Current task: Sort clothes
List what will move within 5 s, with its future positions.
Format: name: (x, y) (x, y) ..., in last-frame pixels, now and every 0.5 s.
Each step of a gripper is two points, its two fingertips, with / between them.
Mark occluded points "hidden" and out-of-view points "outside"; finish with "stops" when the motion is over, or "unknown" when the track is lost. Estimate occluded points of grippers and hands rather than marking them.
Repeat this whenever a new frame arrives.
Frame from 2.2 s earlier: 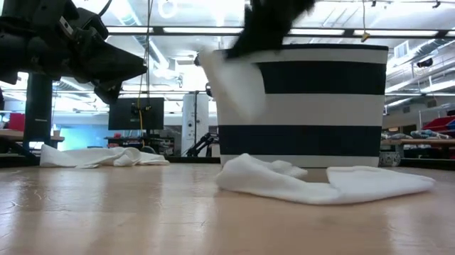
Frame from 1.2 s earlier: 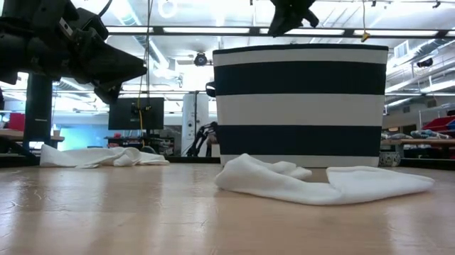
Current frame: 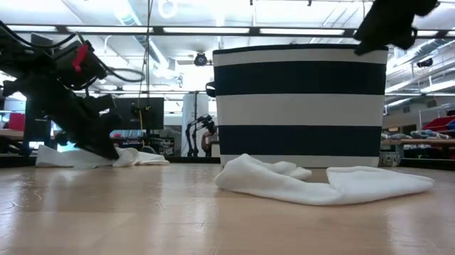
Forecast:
white sock with orange mark: (100, 157) (102, 157) (103, 157) (107, 157) (166, 121) (198, 56) (258, 36) hidden hidden hidden hidden
robot's left gripper: (114, 154)/(118, 154) (157, 107)/(157, 107) (127, 133)/(129, 133) (109, 164)/(111, 163) (175, 78)/(175, 78) outside outside (281, 62)/(282, 62) (278, 105)/(286, 101) (267, 29)/(272, 21) outside
robot's right gripper: (353, 39)/(353, 52) (333, 96)/(336, 108) (332, 103)/(334, 114) (329, 101)/(331, 111) (327, 98)/(329, 109) (326, 98)/(327, 109) (325, 100)/(327, 111) (327, 101)/(327, 112) stops

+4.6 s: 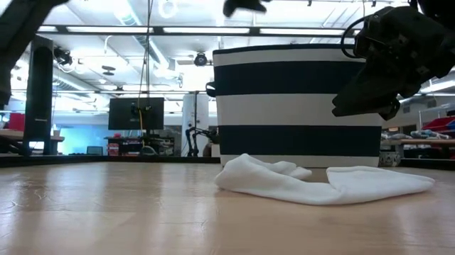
white sock: (317, 183) (317, 183) (317, 183) (292, 184) (239, 116) (219, 44) (252, 33) hidden hidden hidden hidden
robot's left gripper: (263, 14)/(267, 6) outside (187, 26)/(185, 16) (163, 49)/(161, 37) (159, 50)/(156, 38) (157, 57)/(155, 47) (152, 71)/(151, 63) (153, 69)/(152, 60) (153, 68)/(152, 60) (153, 67)/(150, 64) (153, 80)/(149, 74)
robot's right gripper: (328, 103)/(328, 112) (332, 103)/(331, 113) (325, 110)/(320, 116) (258, 178)/(257, 174) (196, 60)/(196, 61) outside (265, 11)/(265, 11) (251, 102)/(255, 103) (243, 98)/(252, 105) (268, 13)/(273, 26) outside/(301, 9)

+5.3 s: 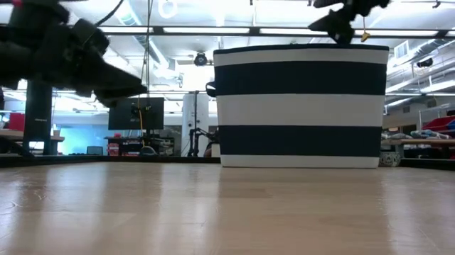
robot's left gripper: (146, 89)/(141, 82) (144, 89)/(139, 82) (143, 94)/(138, 88) (143, 94)/(138, 88) (143, 93)/(138, 86) (143, 78)/(138, 71) (122, 71)/(115, 62) (116, 74)/(107, 67) (112, 81)/(100, 74) stops
robot's right gripper: (312, 5)/(307, 27) outside/(330, 9) outside outside (380, 44)/(363, 66) (368, 57)/(354, 76) (376, 60)/(364, 76) (372, 76)/(363, 87) (371, 84)/(361, 93) (374, 104)/(363, 108) (385, 145)/(373, 146)

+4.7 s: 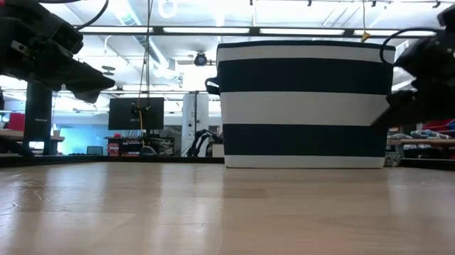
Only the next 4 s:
robot's left gripper: (113, 85)/(101, 77) (113, 84)/(101, 77) (115, 79)/(103, 72) (117, 81)/(104, 76) (118, 80)/(106, 76) (118, 80)/(106, 76) (117, 77)/(106, 73) (116, 54)/(105, 47) (116, 52)/(105, 45)
robot's right gripper: (379, 125)/(367, 127) (382, 143)/(371, 144) (382, 141)/(370, 143) (380, 139)/(369, 141) (379, 136)/(367, 139) stops

